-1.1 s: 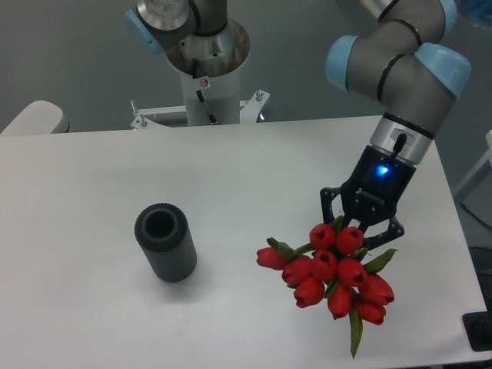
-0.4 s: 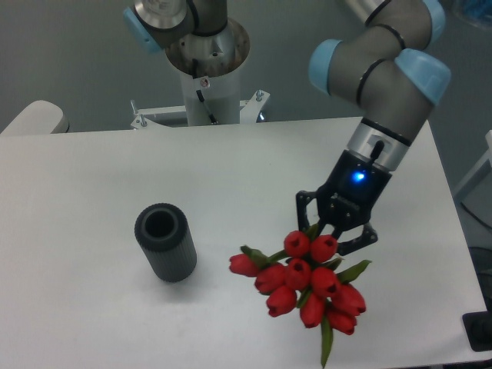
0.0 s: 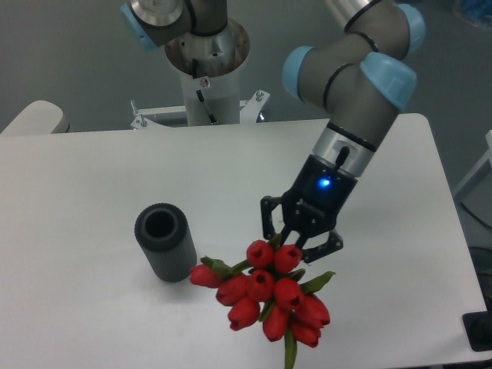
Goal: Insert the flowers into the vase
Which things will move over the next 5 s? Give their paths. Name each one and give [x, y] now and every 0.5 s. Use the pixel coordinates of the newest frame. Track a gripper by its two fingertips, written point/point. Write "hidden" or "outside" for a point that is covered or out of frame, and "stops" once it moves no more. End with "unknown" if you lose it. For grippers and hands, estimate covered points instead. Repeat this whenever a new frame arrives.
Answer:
red tulip bouquet: [268, 290] [225, 284] [169, 255] [136, 208] [115, 193] [101, 188] [107, 204] [121, 210] [126, 215] [140, 222] [144, 225]
gripper: [278, 277]/[266, 270] [245, 278]/[233, 270] [194, 263]/[183, 254] [162, 225]/[152, 215] [141, 211]/[131, 201] [129, 208]/[121, 198] [133, 221]/[126, 211] [148, 226]/[141, 217] [148, 227]/[142, 218] [160, 237]/[141, 210] [182, 239]/[153, 201]

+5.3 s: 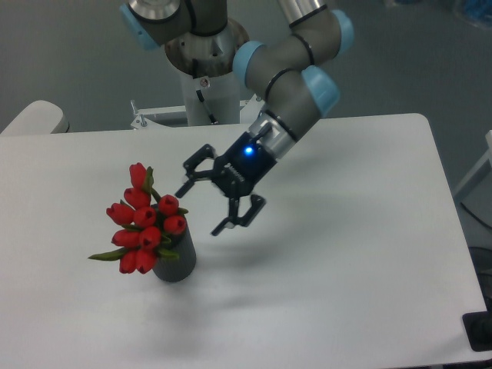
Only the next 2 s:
gripper: [212, 233]/[179, 198] [303, 223]/[258, 196] [397, 237]/[343, 216] [470, 240]/[416, 222] outside/[452, 197]

